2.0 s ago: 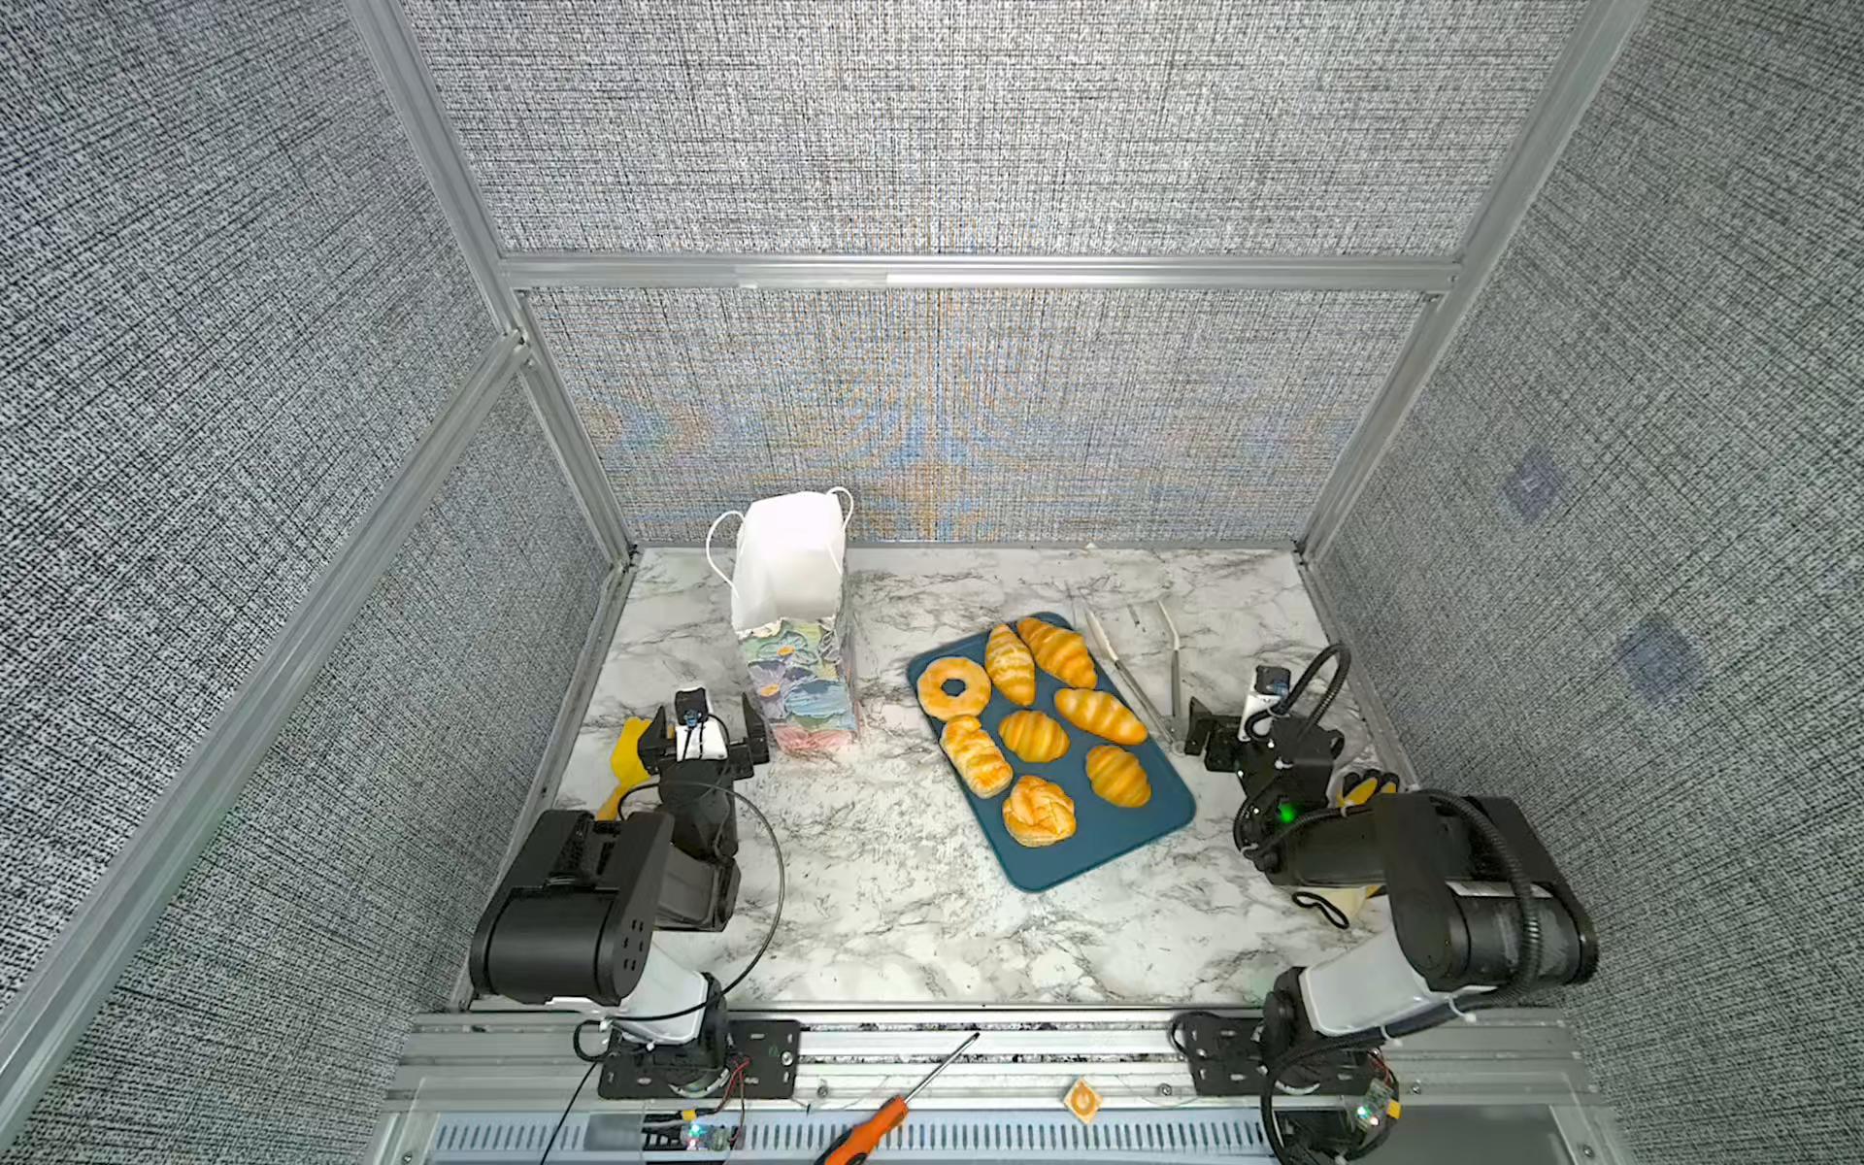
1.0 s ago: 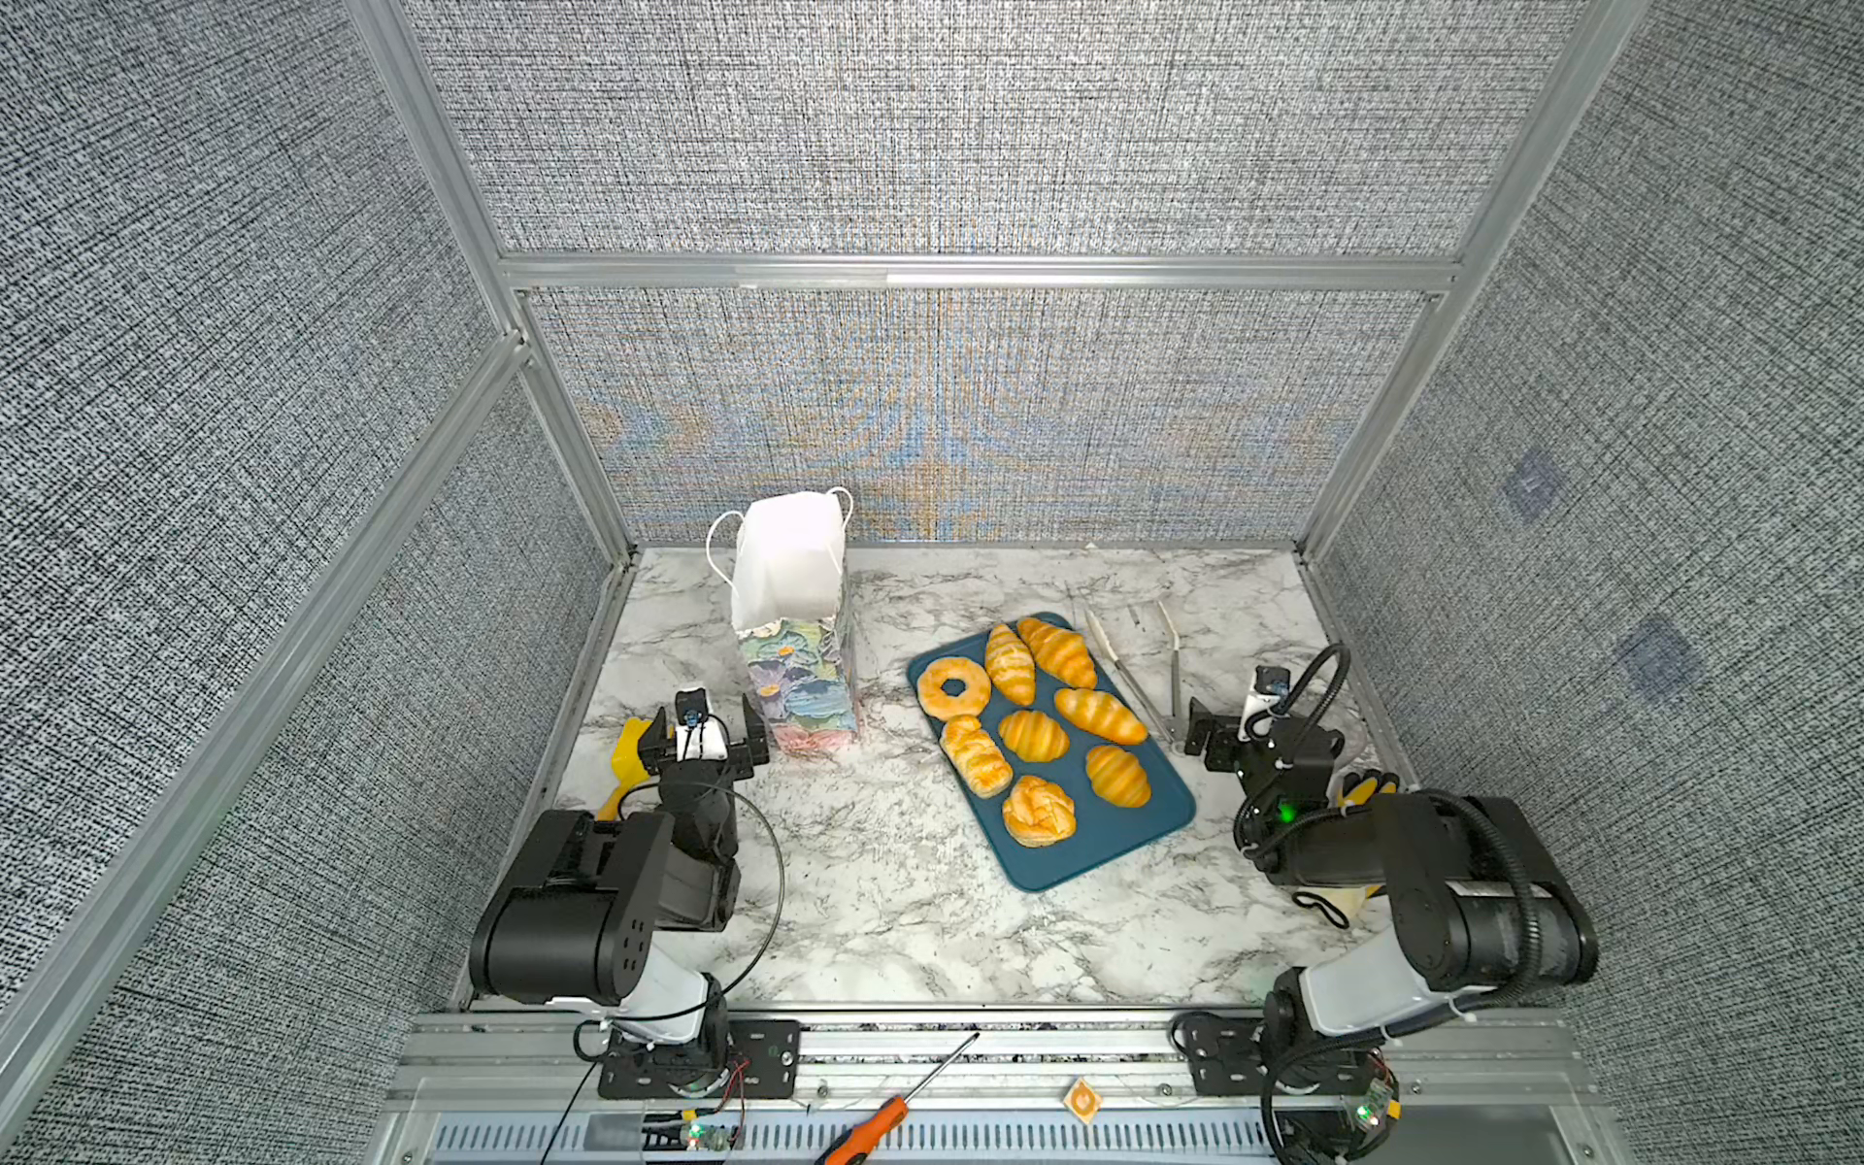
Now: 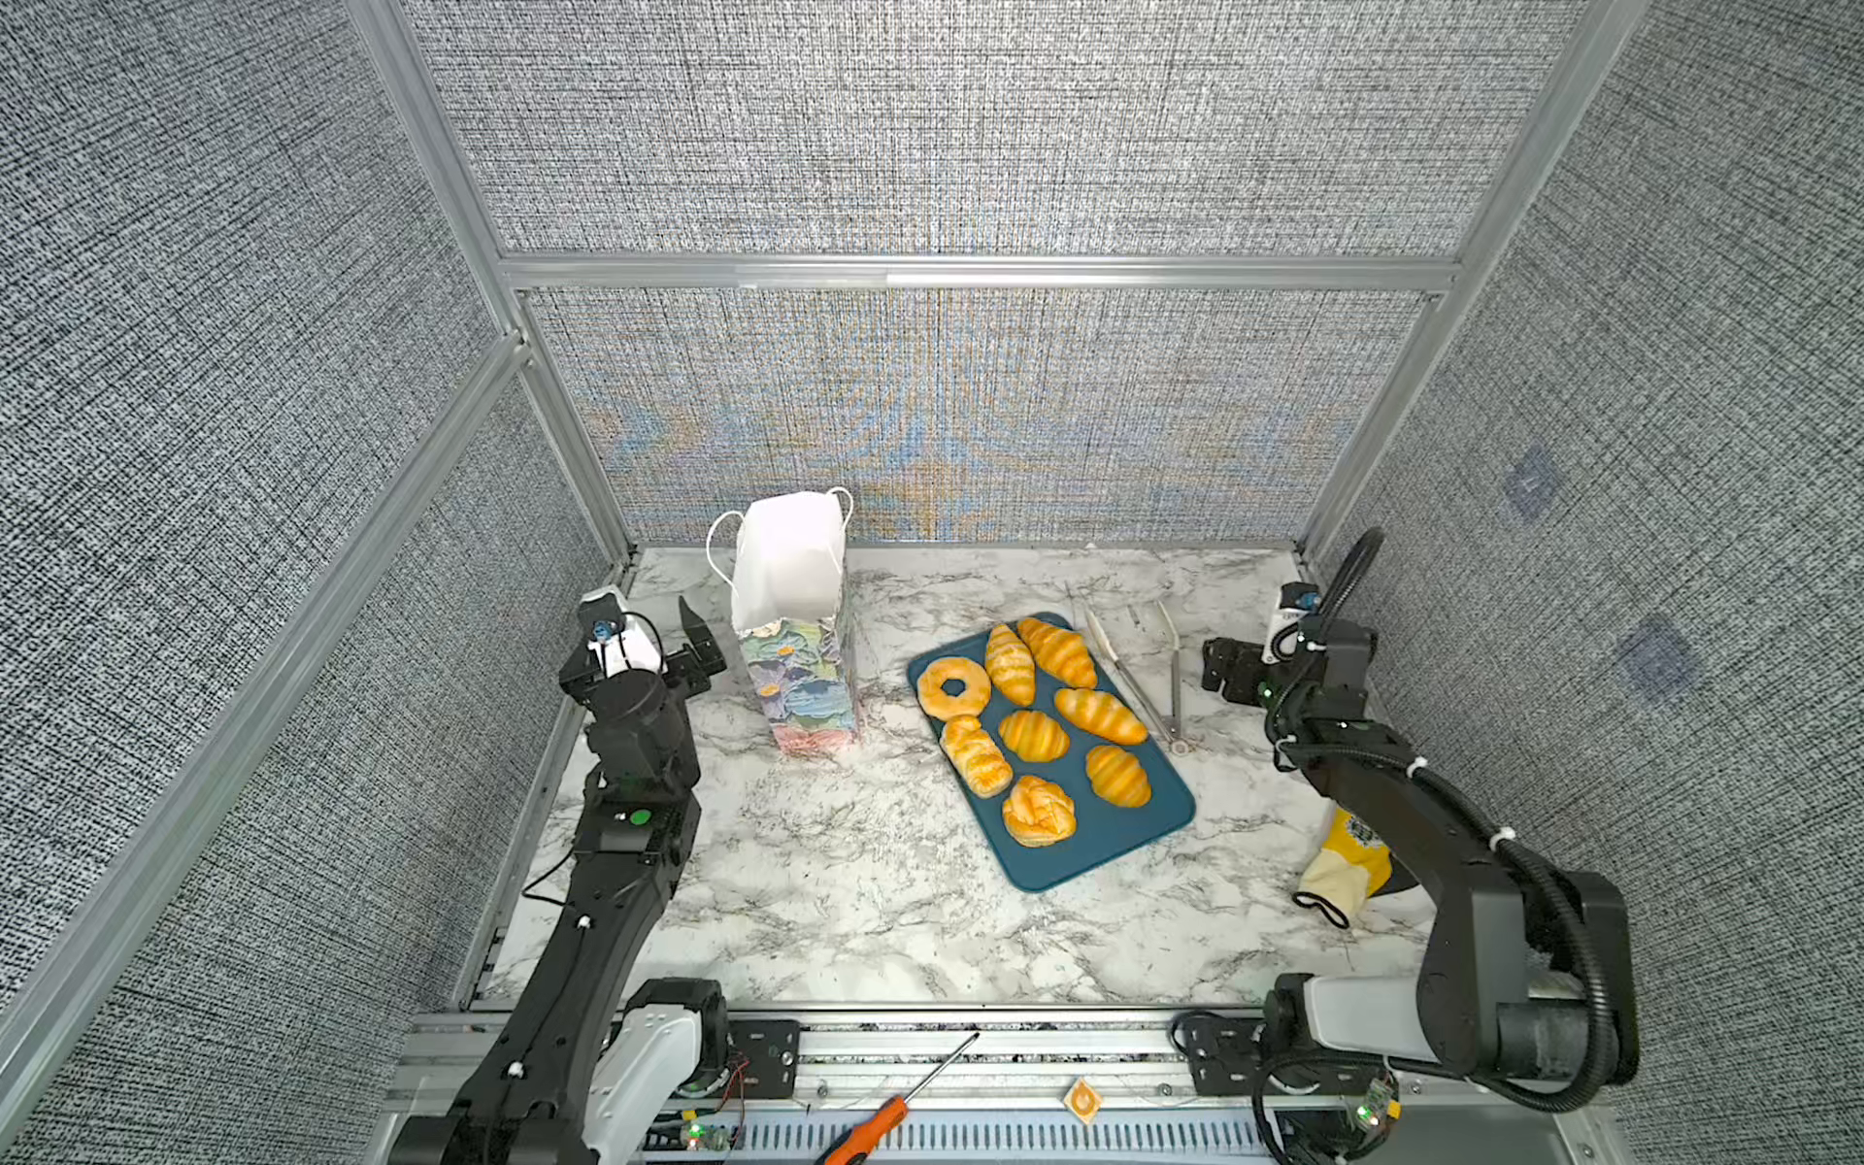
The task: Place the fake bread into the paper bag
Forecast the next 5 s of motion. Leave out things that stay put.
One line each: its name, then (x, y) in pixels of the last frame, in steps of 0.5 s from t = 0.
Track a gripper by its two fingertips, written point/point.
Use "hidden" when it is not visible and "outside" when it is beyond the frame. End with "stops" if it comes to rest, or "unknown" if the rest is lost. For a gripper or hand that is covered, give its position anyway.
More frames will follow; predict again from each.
paper bag with colorful print: (795, 623) (795, 623) (795, 623) (798, 623) (810, 623) (830, 626) stops
white-tipped tongs: (1147, 664) (1147, 664) (1147, 664) (1147, 664) (1147, 664) (1147, 664) (1147, 664) (1147, 664) (1149, 663) (1162, 651) (1182, 619)
robot's left gripper: (594, 634)/(681, 603) (633, 581)/(719, 570) (704, 582)/(755, 578) (724, 589)/(754, 585) (754, 597)/(762, 596) (778, 606)/(780, 605) (780, 619)/(786, 617) (741, 621)/(796, 606) (758, 602)/(830, 590) (867, 549)/(955, 568) (986, 523)/(1065, 557)
robot's right gripper: (1205, 645)/(1271, 656) (1201, 680)/(1267, 692) (1206, 707)/(1273, 718) (1206, 710)/(1275, 720) (1208, 712)/(1277, 723) (1207, 715)/(1275, 727) (1195, 695)/(1251, 705) (1171, 665)/(1212, 673) (1162, 682)/(1190, 686) (1192, 672)/(1195, 673) (1195, 651)/(1199, 652)

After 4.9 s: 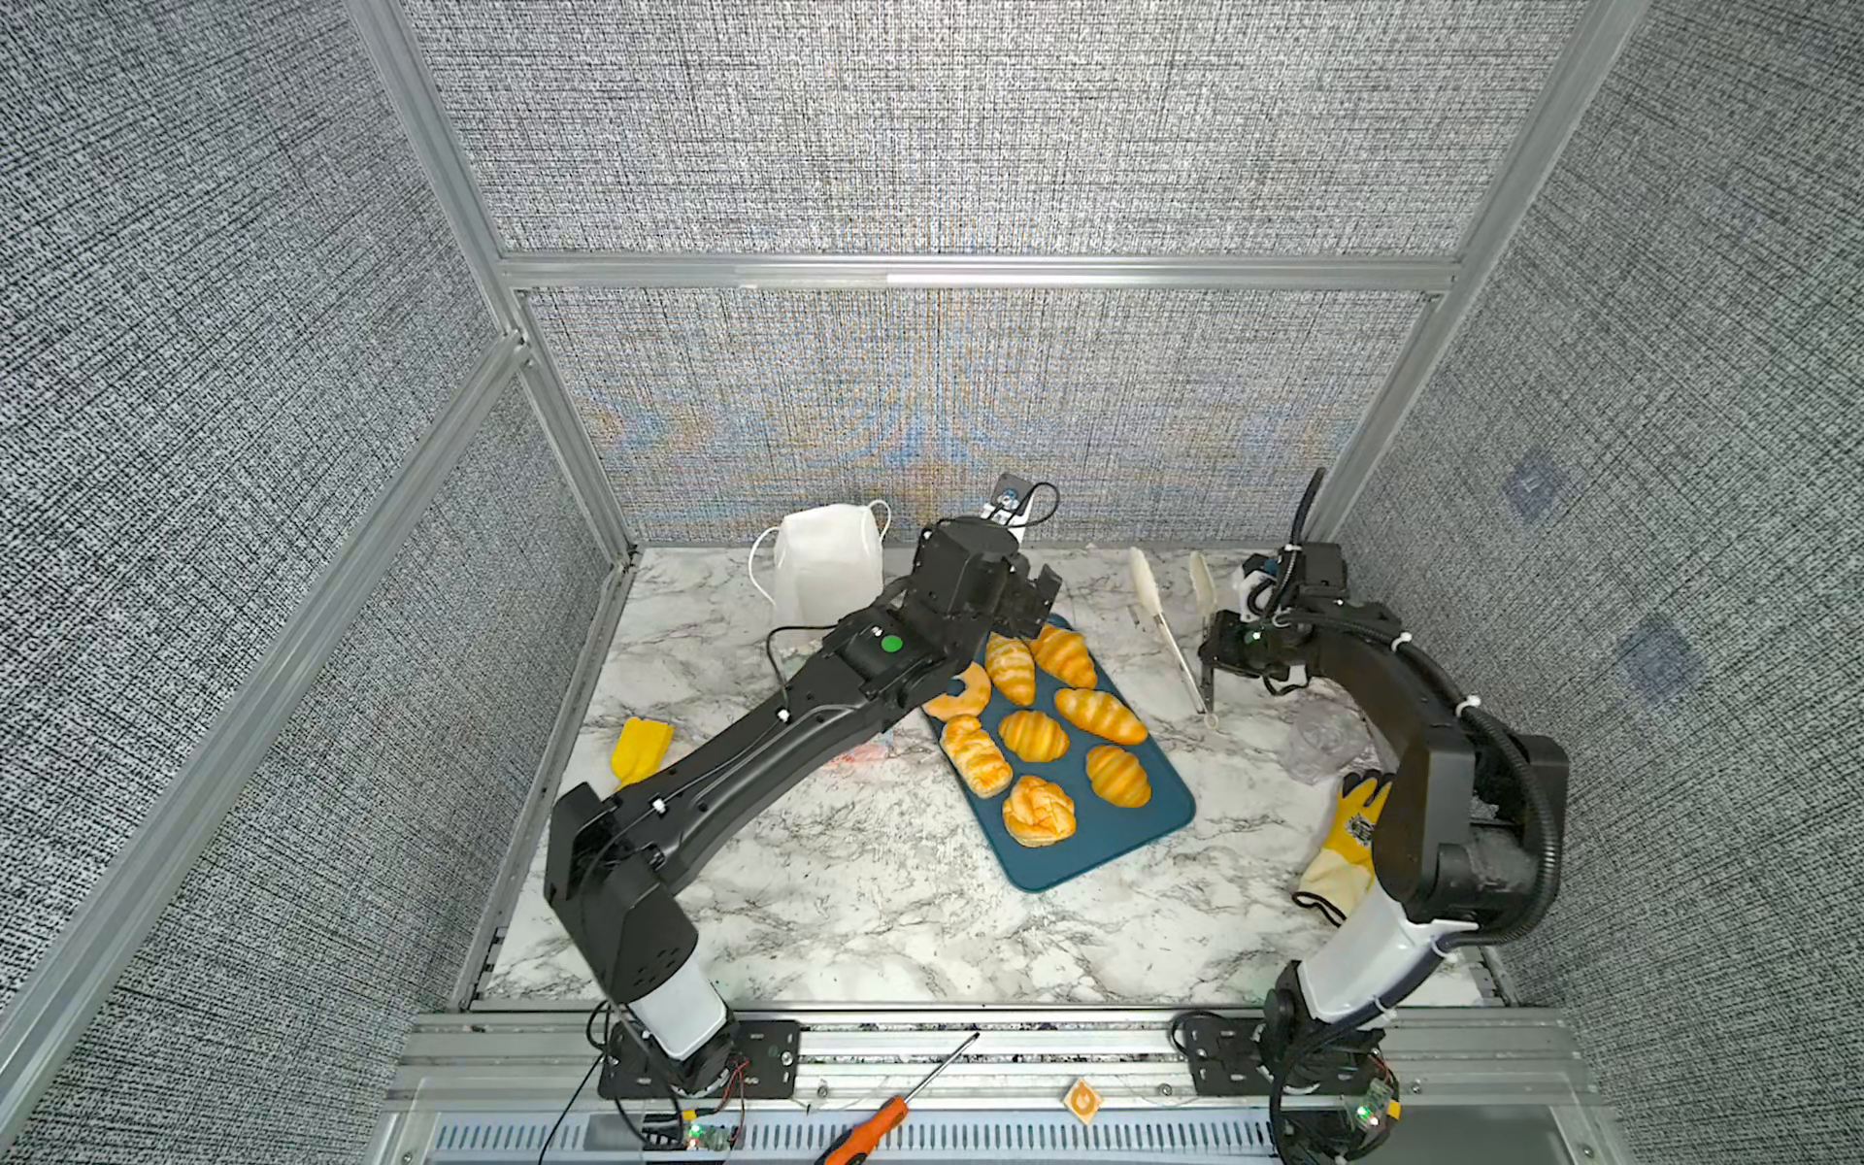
white-tipped tongs: (1185, 623) (1167, 602) (1147, 584) (1131, 580) (1121, 591) (1119, 591) (1123, 587) (1127, 578) (1139, 574) (1160, 581) (1178, 587)
robot's left gripper: (957, 533)/(1039, 567) (1063, 543)/(1115, 567) (1092, 552)/(1125, 569) (1113, 567)/(1131, 578) (1124, 575)/(1137, 583) (1131, 579)/(1137, 583) (1138, 573)/(1140, 574) (1140, 559)/(1143, 561) (1151, 555)/(1153, 557) (1176, 564)/(1179, 565) (1200, 573)/(1203, 575)
robot's right gripper: (1202, 652)/(1207, 653) (1174, 638)/(1177, 639) (1152, 621)/(1154, 623) (1134, 620)/(1135, 622) (1122, 634)/(1123, 636) (1117, 634)/(1118, 636) (1121, 626)/(1124, 632) (1168, 613)/(1183, 640) (1191, 605)/(1193, 636) (1182, 610)/(1176, 634) (1170, 604)/(1156, 627)

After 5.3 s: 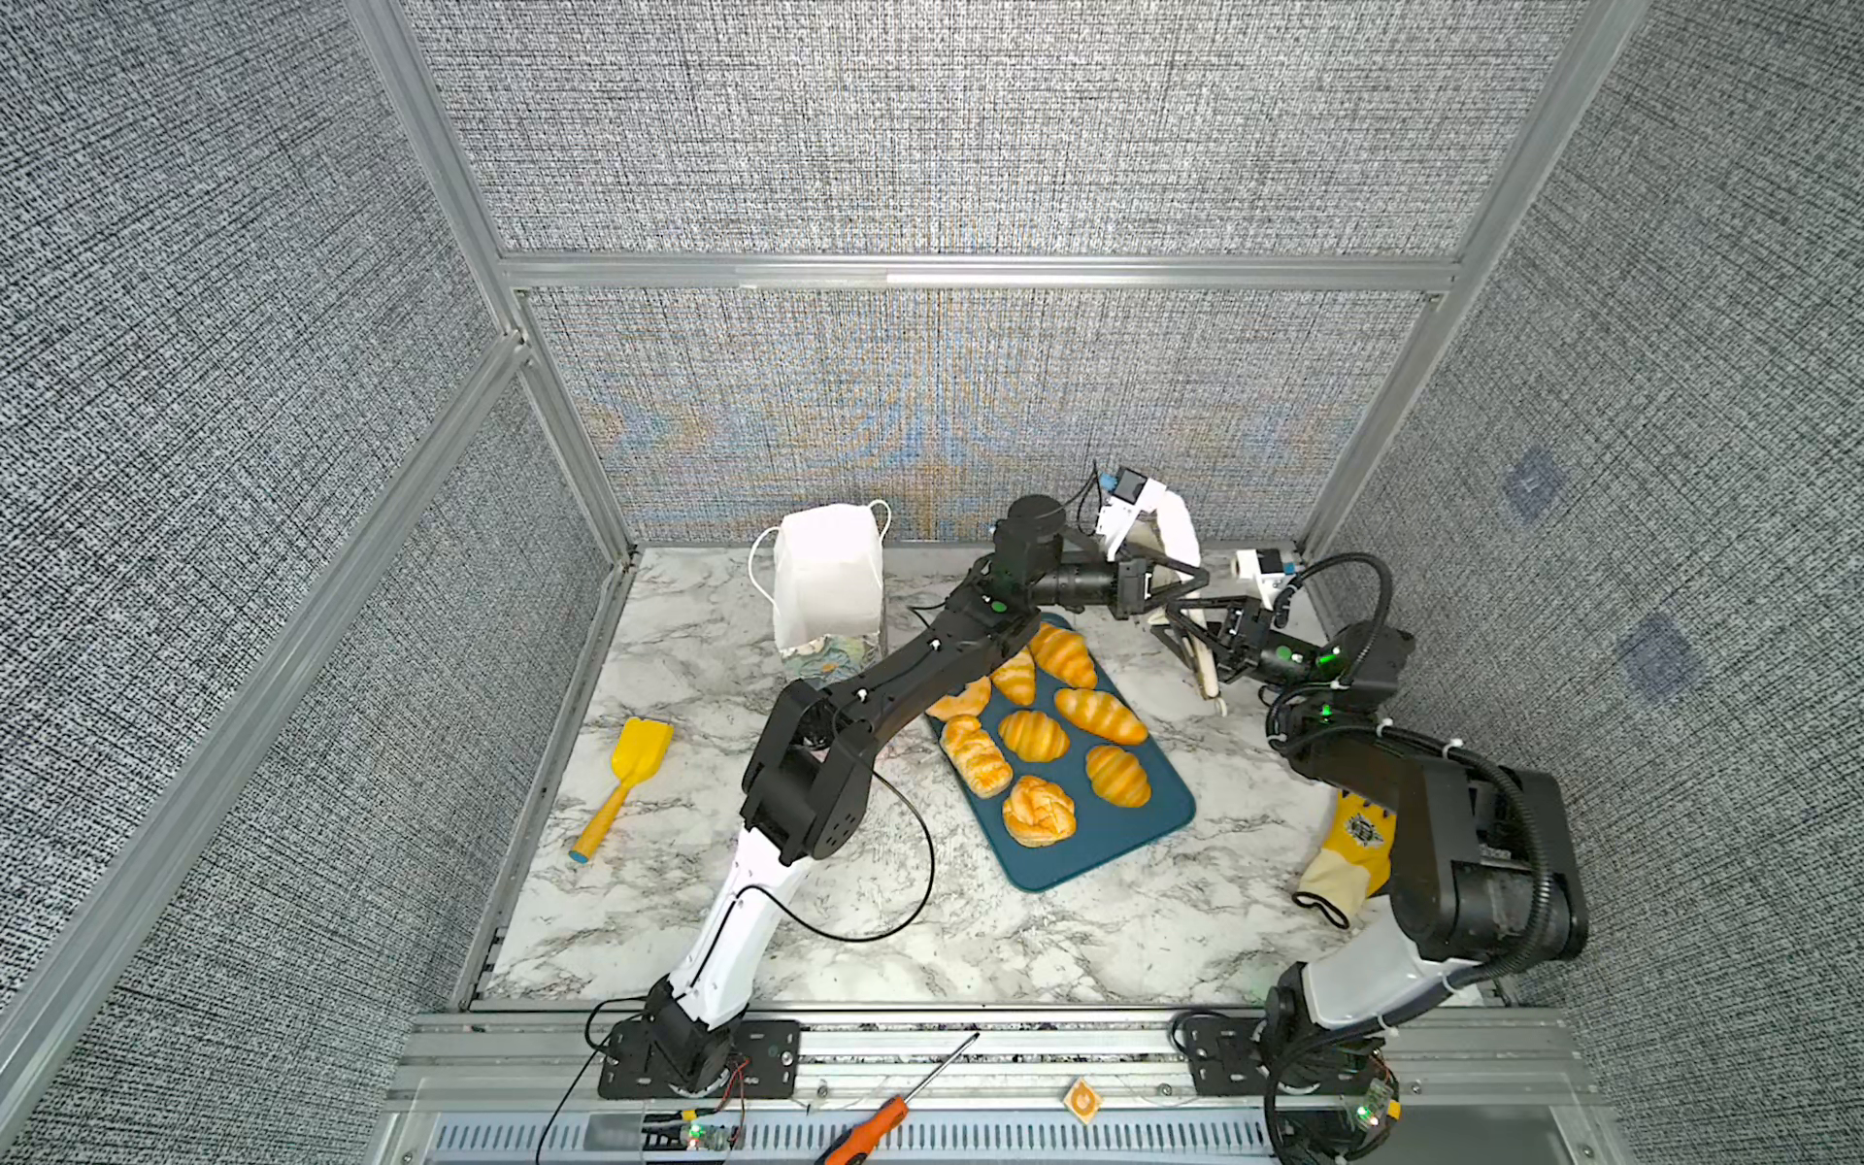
white-tipped tongs: (1188, 591) (1191, 591) (1196, 594) (1199, 594) (1210, 588) (1217, 598) (1210, 648) (1191, 712) (1180, 757) (1171, 801) (1158, 811)
robot's left gripper: (1208, 578)/(1211, 580) (1209, 577)/(1212, 579) (1211, 575)/(1213, 577) (1214, 573)/(1216, 575) (1208, 588)/(1214, 593) (1175, 578)/(1189, 588) (1148, 580)/(1173, 591) (1107, 602)/(1143, 614) (1068, 632)/(1116, 651) (1037, 643)/(1091, 664) (1009, 640)/(1079, 665)
robot's right gripper: (1168, 604)/(1152, 624) (1171, 604)/(1156, 621) (1176, 603)/(1162, 617) (1179, 601)/(1166, 611) (1186, 599)/(1178, 607) (1187, 605)/(1196, 615) (1181, 660)/(1208, 668) (1162, 731)/(1199, 731) (1151, 763)/(1194, 760) (1144, 823)/(1193, 822) (1132, 833)/(1185, 829)

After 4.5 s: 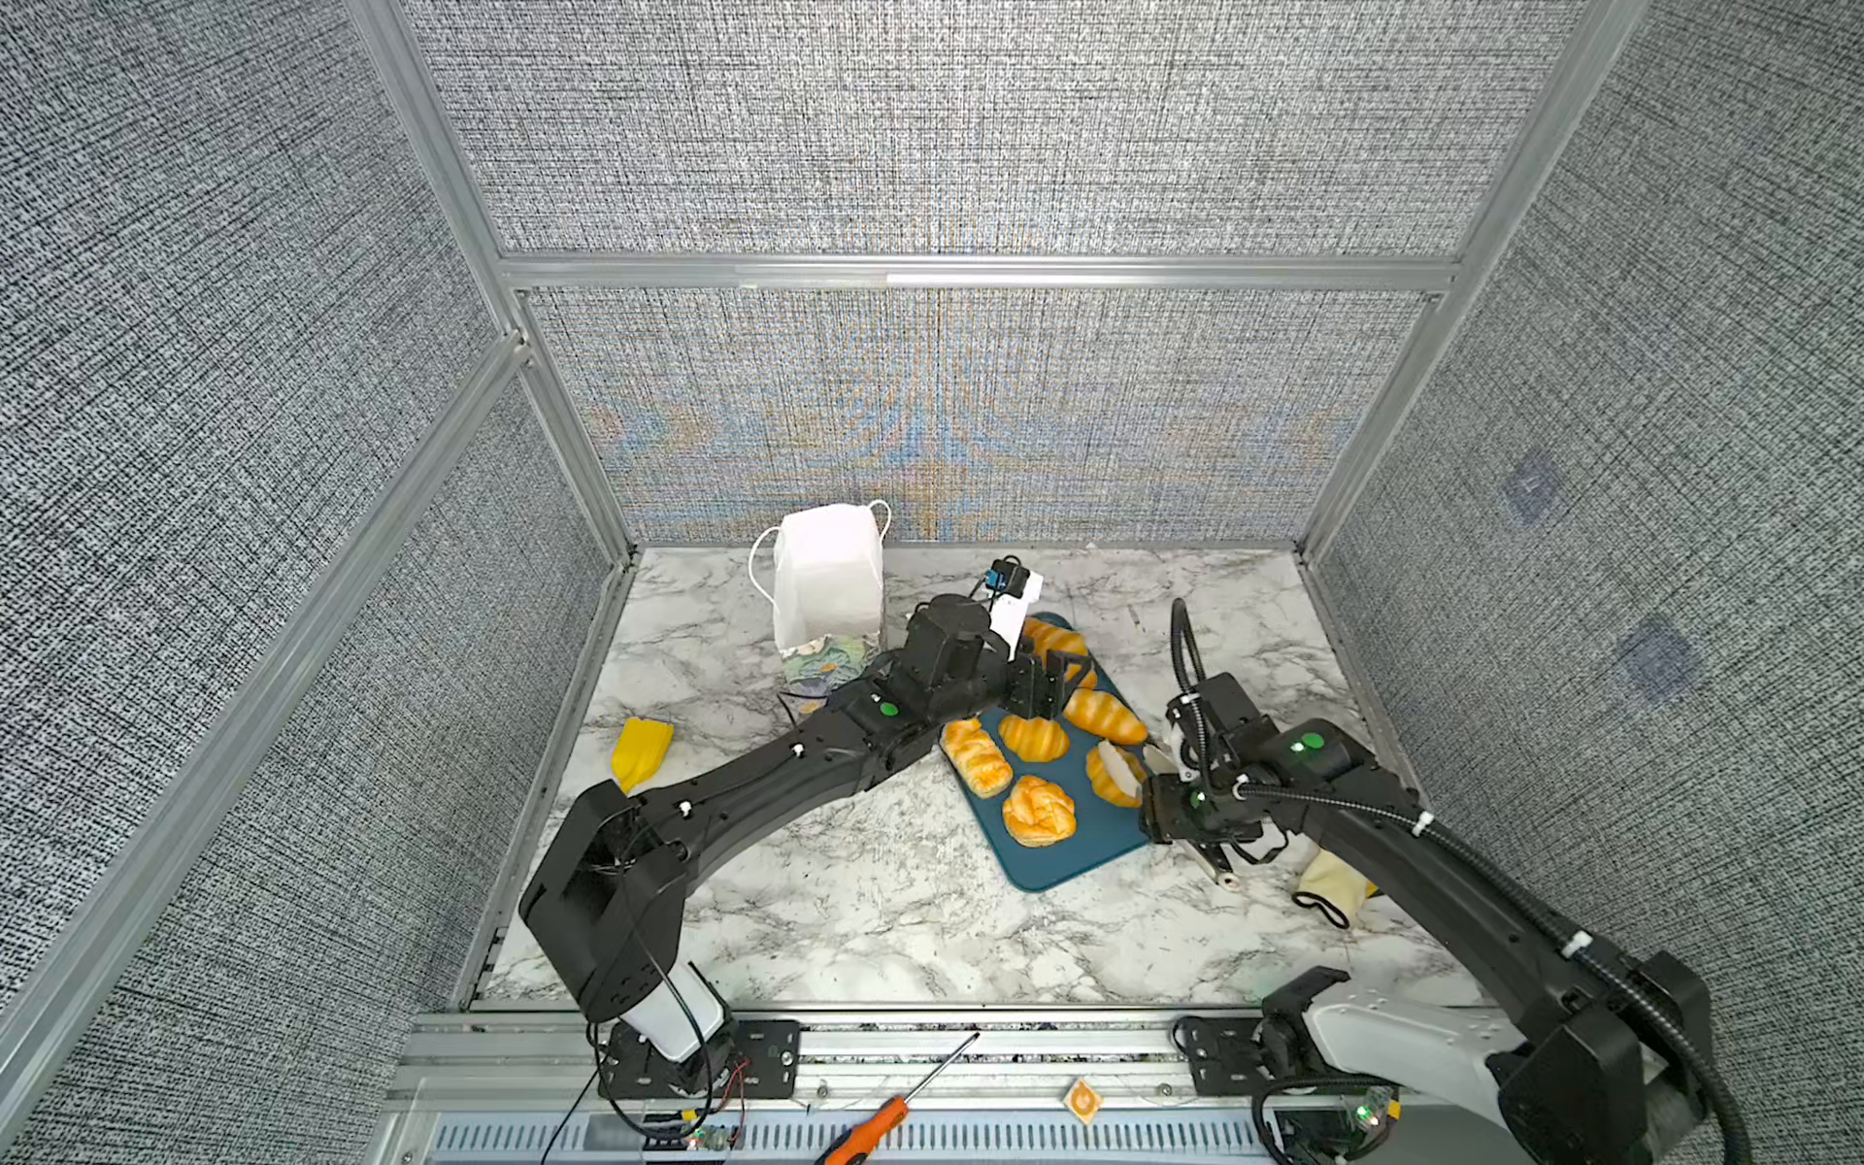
white-tipped tongs: (1168, 804) (1157, 811) (1150, 820) (1152, 824) (1149, 828) (1143, 830) (1147, 823) (1148, 801) (1138, 764) (1124, 729) (1107, 694)
small striped oval bread: (1118, 775) (1117, 775) (1112, 781) (1112, 788) (1111, 789) (1105, 787) (1109, 781) (1109, 759) (1094, 715) (1075, 672) (1056, 629)
robot's left gripper: (1036, 644)/(1090, 664) (1008, 641)/(1078, 666) (1005, 643)/(1075, 669) (1003, 649)/(1072, 675) (1003, 652)/(1072, 679) (1001, 655)/(1070, 682) (999, 643)/(1070, 671) (974, 620)/(1048, 657) (926, 600)/(1007, 641) (827, 591)/(917, 611) (722, 609)/(814, 606)
robot's right gripper: (1142, 824)/(1192, 824) (1132, 832)/(1186, 828) (1129, 843)/(1176, 836) (1131, 852)/(1187, 844) (1130, 859)/(1186, 847) (1123, 862)/(1178, 849) (1131, 851)/(1163, 843) (1127, 827)/(1157, 821) (1119, 794)/(1148, 787) (1098, 746)/(1127, 739) (1080, 712)/(1107, 706)

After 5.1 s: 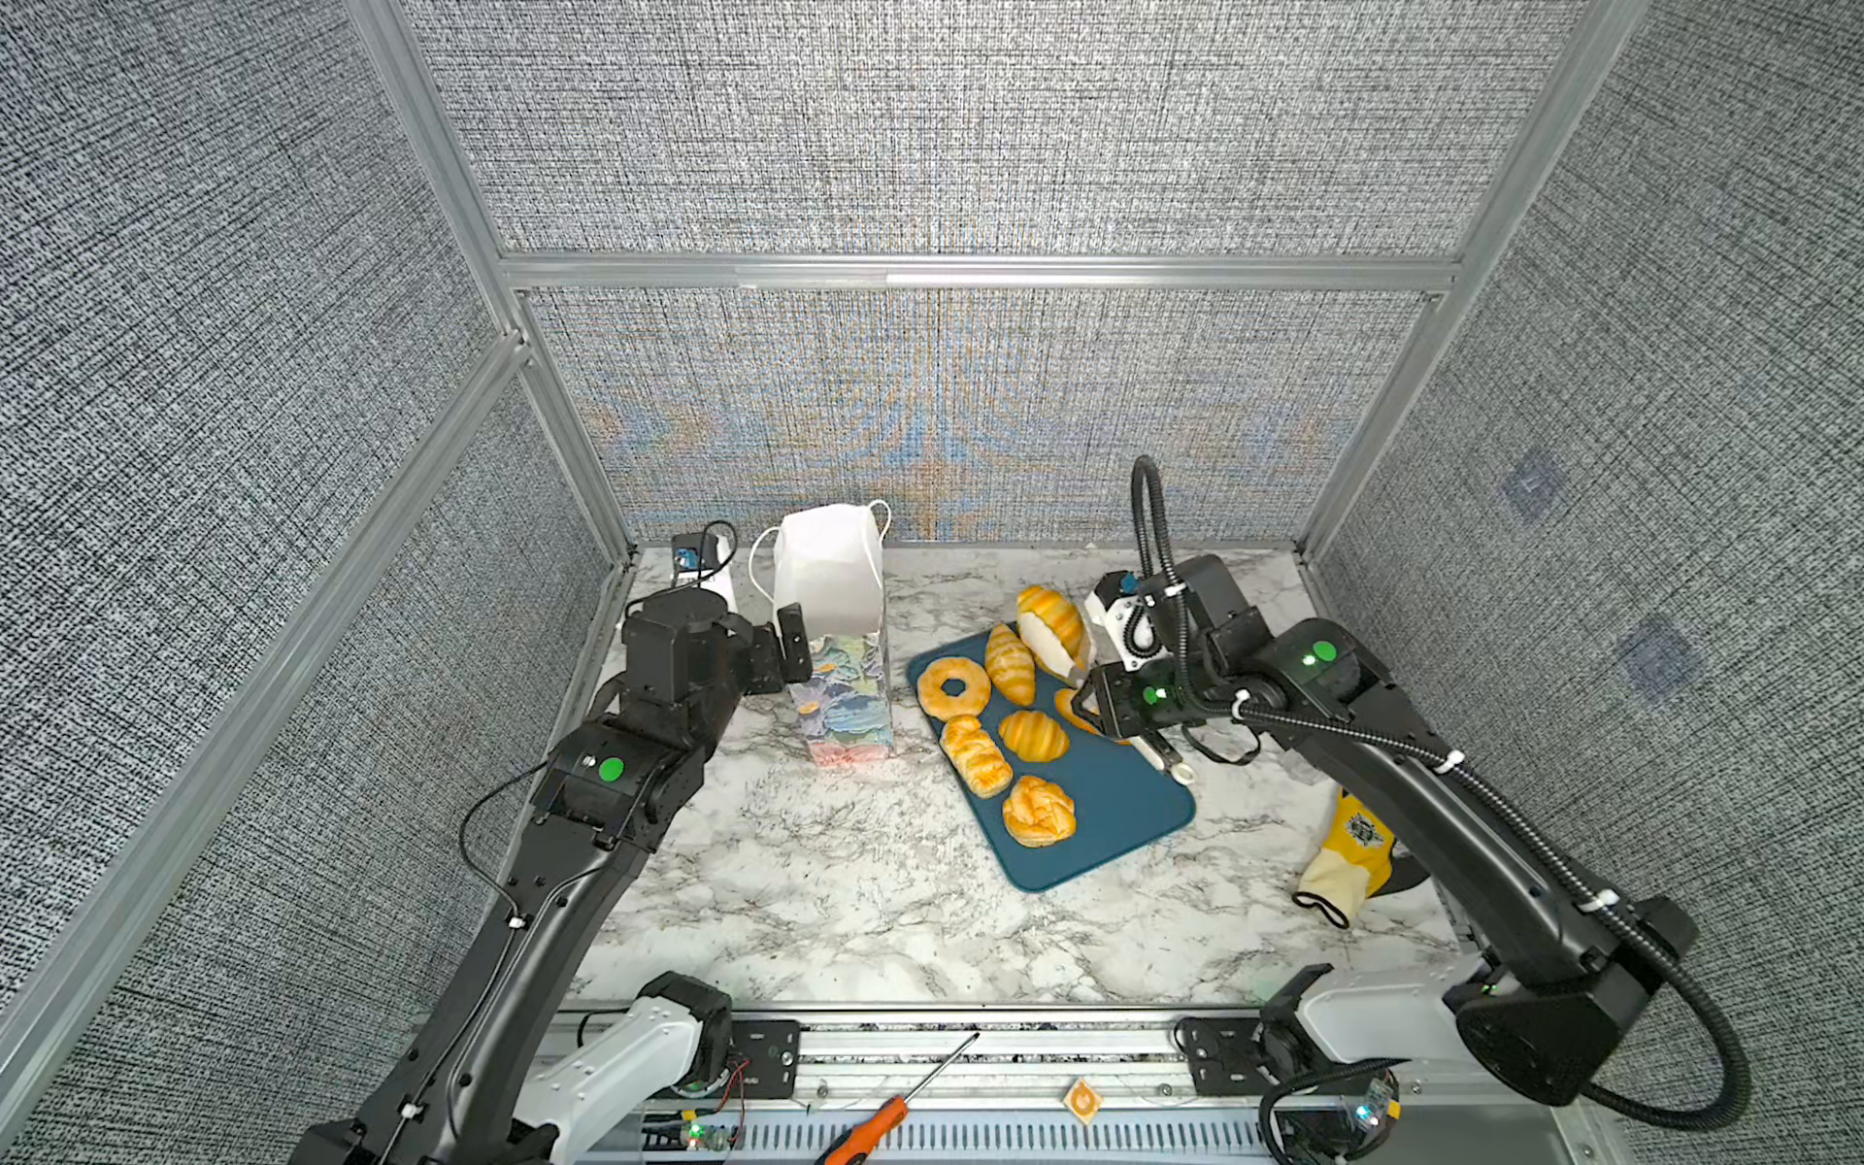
white-tipped tongs: (1104, 687) (1044, 662) (951, 638) (904, 634) (900, 626) (900, 621) (908, 617) (960, 641) (1049, 712) (1108, 816) (1115, 870)
small striped oval bread: (1051, 620) (980, 586) (878, 562) (830, 567) (830, 562) hidden hidden hidden hidden hidden hidden
robot's left gripper: (705, 616)/(798, 610) (688, 643)/(777, 634) (700, 645)/(787, 636) (707, 658)/(791, 647) (711, 659)/(794, 649) (724, 649)/(806, 642) (726, 645)/(808, 640) (733, 651)/(815, 648) (780, 668)/(862, 672) (827, 703)/(910, 713) (863, 743)/(946, 757)
robot's right gripper: (1075, 706)/(1102, 699) (1016, 679)/(1042, 669) (924, 653)/(948, 641) (871, 654)/(895, 641) (874, 646)/(904, 632) (877, 643)/(921, 623) (879, 640)/(926, 618) (926, 653)/(973, 625) (1026, 731)/(1078, 704) (1098, 847)/(1153, 828) (1095, 908)/(1150, 888)

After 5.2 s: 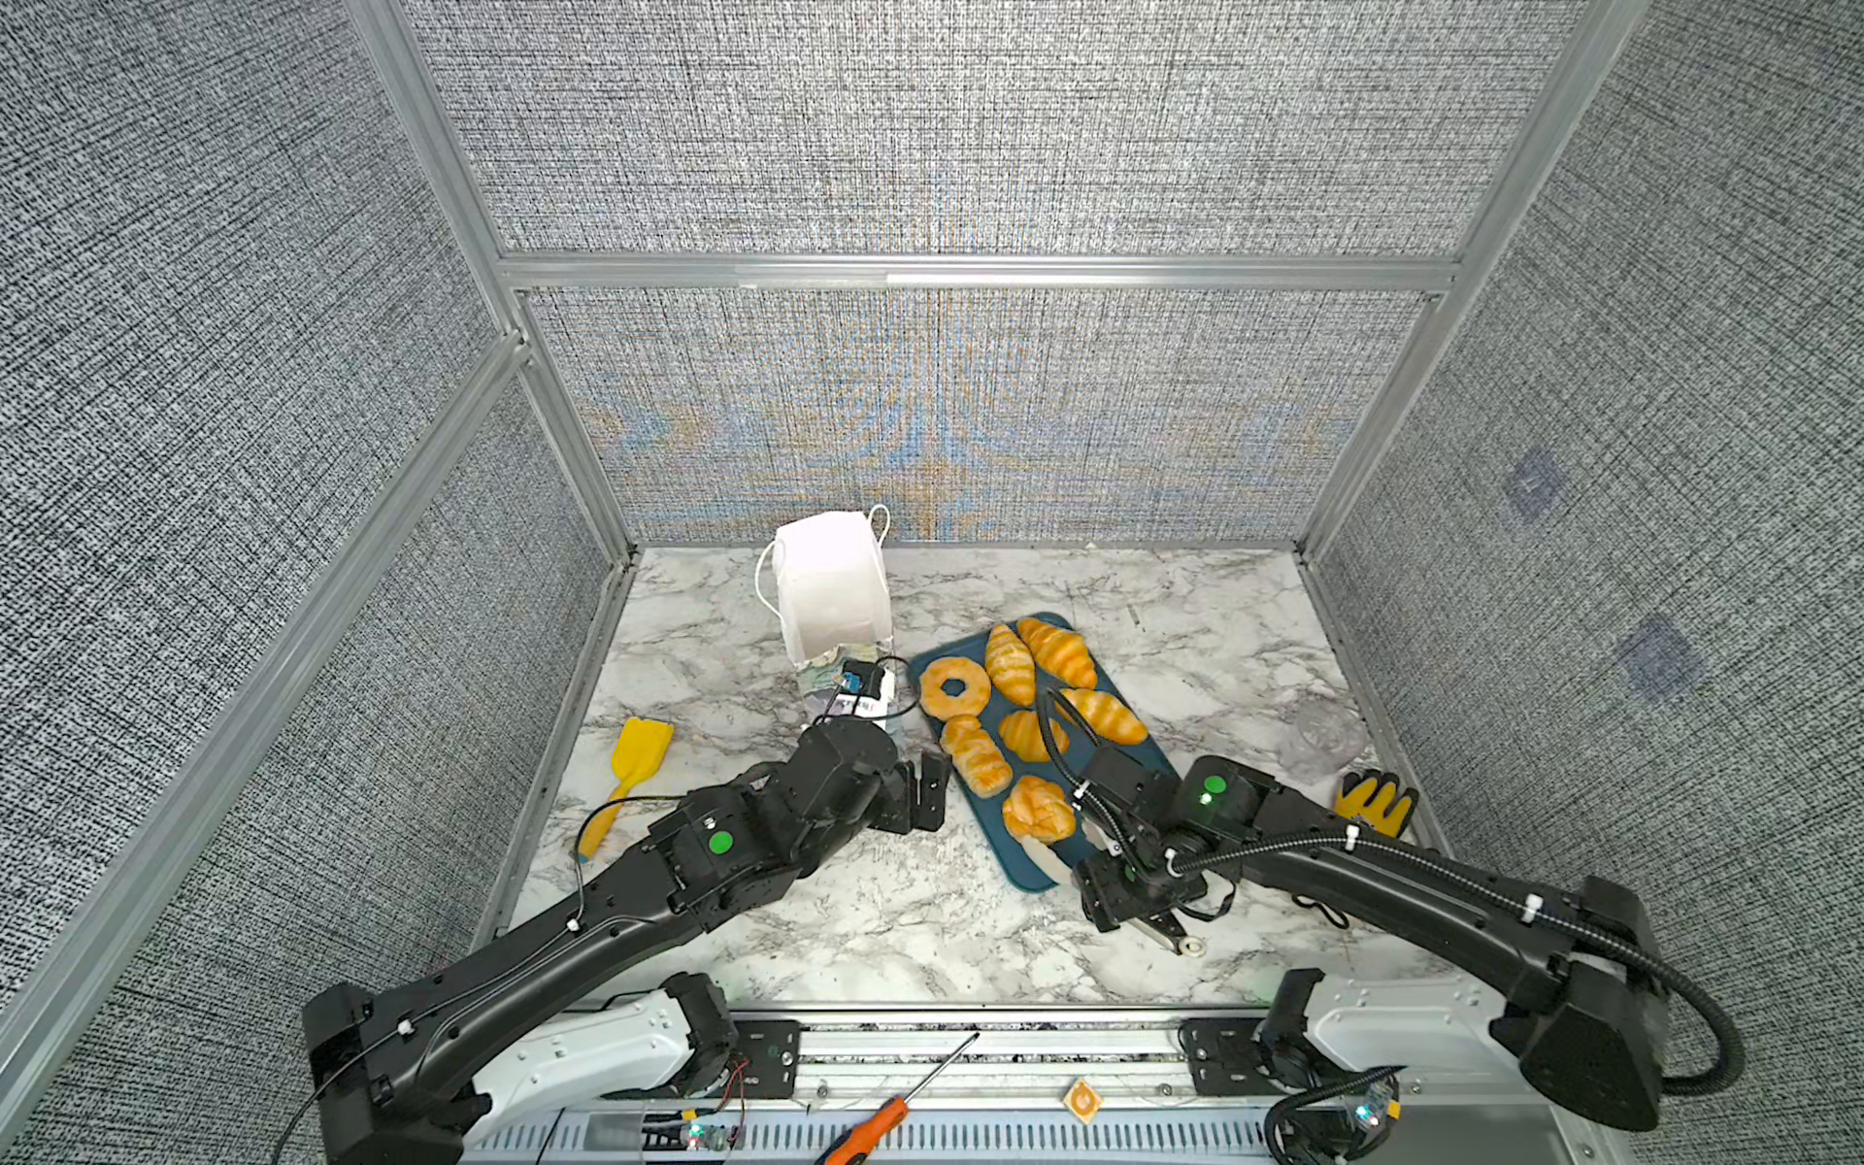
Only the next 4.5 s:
white-tipped tongs: (1110, 880) (1086, 865) (1073, 846) (1072, 838) (1087, 833) (1103, 828) (1112, 815) (1093, 772) (1063, 726) (1002, 687)
round knotted bun: (1040, 813) (1040, 810) (1034, 801) (1039, 793) (1050, 781) (1060, 769) (1064, 750) (1041, 700) (1005, 650) (935, 611)
robot's left gripper: (866, 748)/(950, 762) (877, 758)/(960, 773) (876, 766)/(959, 781) (876, 765)/(959, 781) (890, 762)/(972, 784) (931, 745)/(1010, 774) (929, 722)/(1010, 750) (901, 685)/(984, 711) (858, 641)/(943, 664) (805, 626)/(893, 646)
robot's right gripper: (1089, 912)/(1145, 892) (1069, 898)/(1127, 878) (1052, 876)/(1111, 858) (1060, 869)/(1103, 854) (1083, 877)/(1116, 865) (1099, 868)/(1132, 859) (1087, 834)/(1120, 826) (1070, 790)/(1102, 781) (1037, 741)/(1068, 730) (975, 702)/(1005, 688)

